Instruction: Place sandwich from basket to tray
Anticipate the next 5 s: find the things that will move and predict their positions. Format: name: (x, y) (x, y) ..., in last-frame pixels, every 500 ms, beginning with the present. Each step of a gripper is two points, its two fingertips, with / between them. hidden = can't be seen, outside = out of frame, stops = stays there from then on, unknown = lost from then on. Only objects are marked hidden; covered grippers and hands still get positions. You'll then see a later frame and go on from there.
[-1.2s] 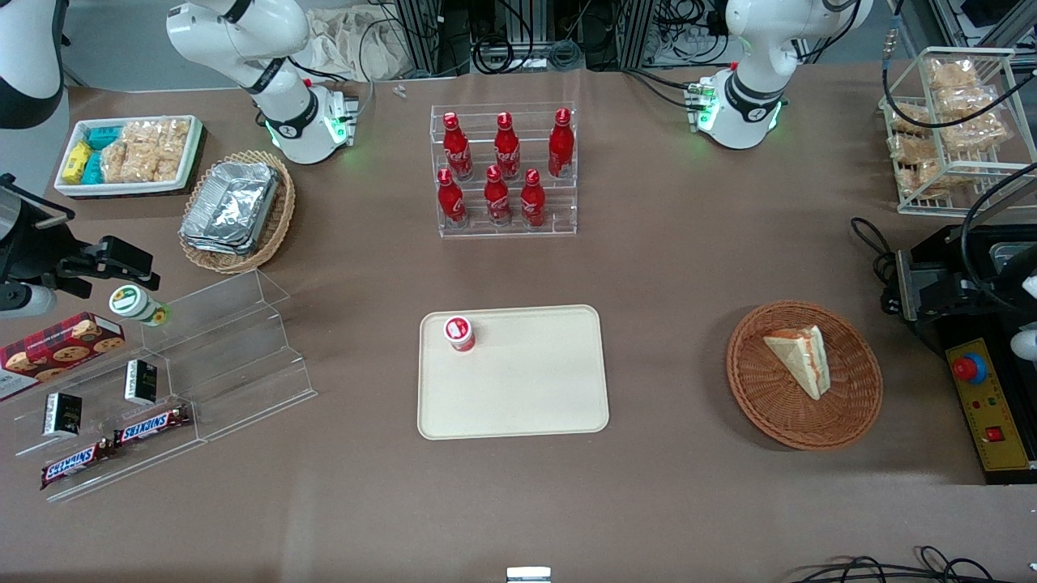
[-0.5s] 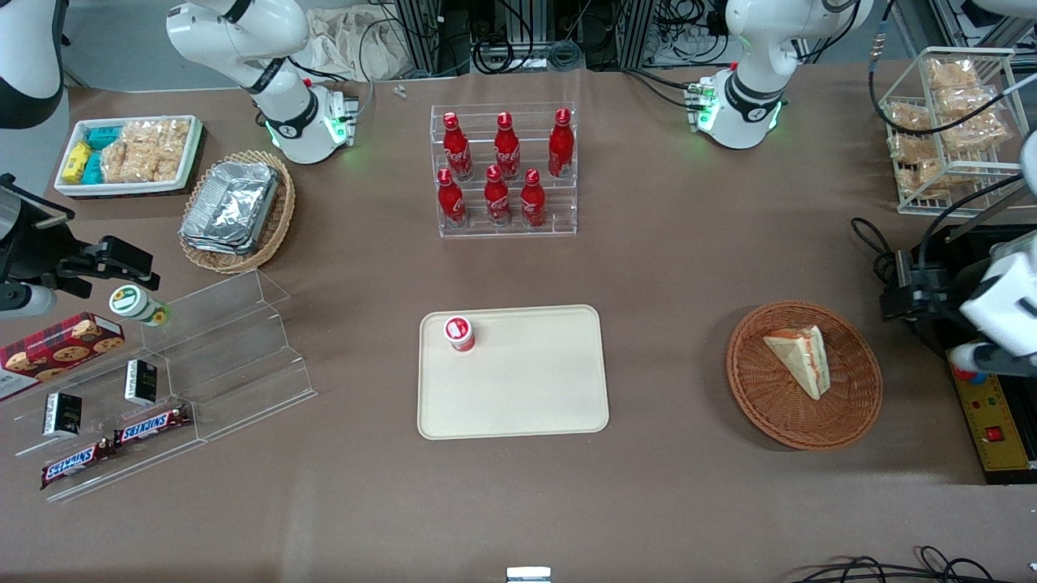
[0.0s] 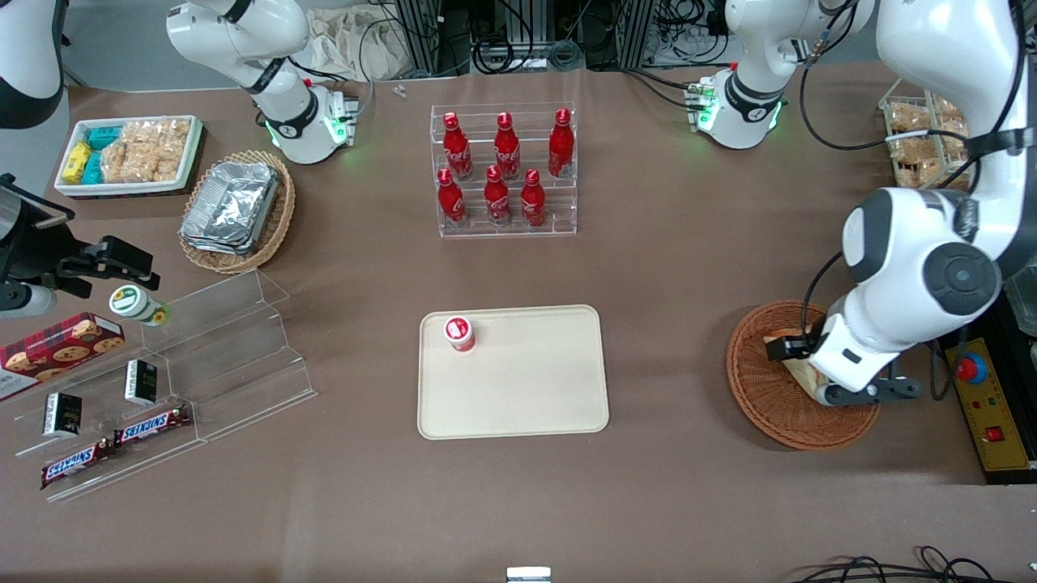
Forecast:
wrapped triangular sandwich: (802, 358) (802, 358) (802, 358) (803, 359) (791, 357) (735, 347) (685, 342) (651, 352) (618, 361) (596, 367) (582, 371)
gripper: (776, 360)/(829, 355) (802, 363)/(850, 352) (792, 367)/(832, 350) (788, 367)/(814, 355) (803, 358)/(811, 354) (765, 346)/(773, 343) (666, 335)/(674, 334) (646, 341)/(654, 340) (615, 334)/(623, 334) (581, 368)/(588, 368) (564, 369)/(587, 368)

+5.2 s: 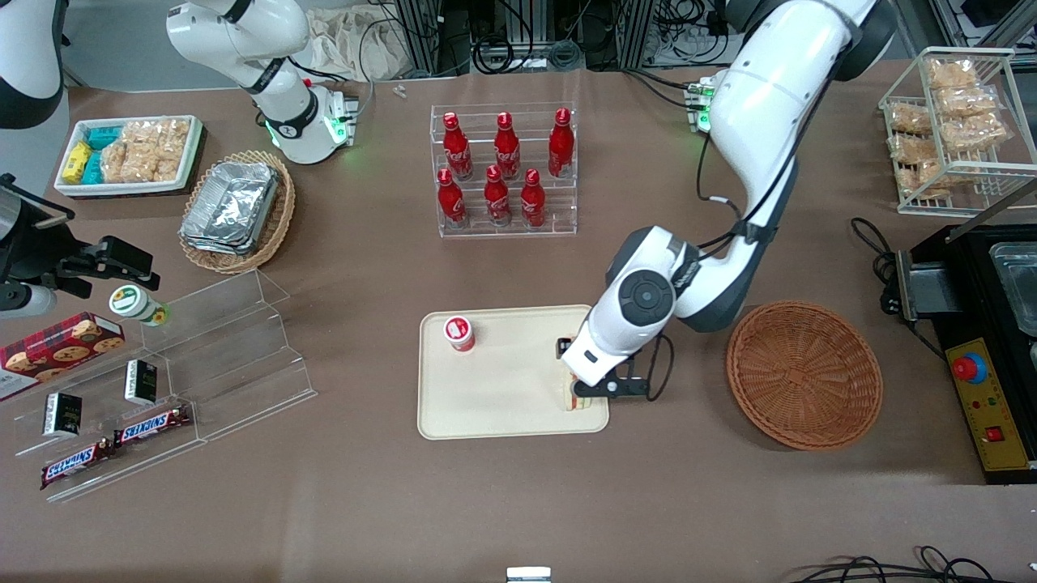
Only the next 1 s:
gripper: (569, 362)/(608, 360) (670, 350)/(721, 338) (780, 349)/(839, 341)

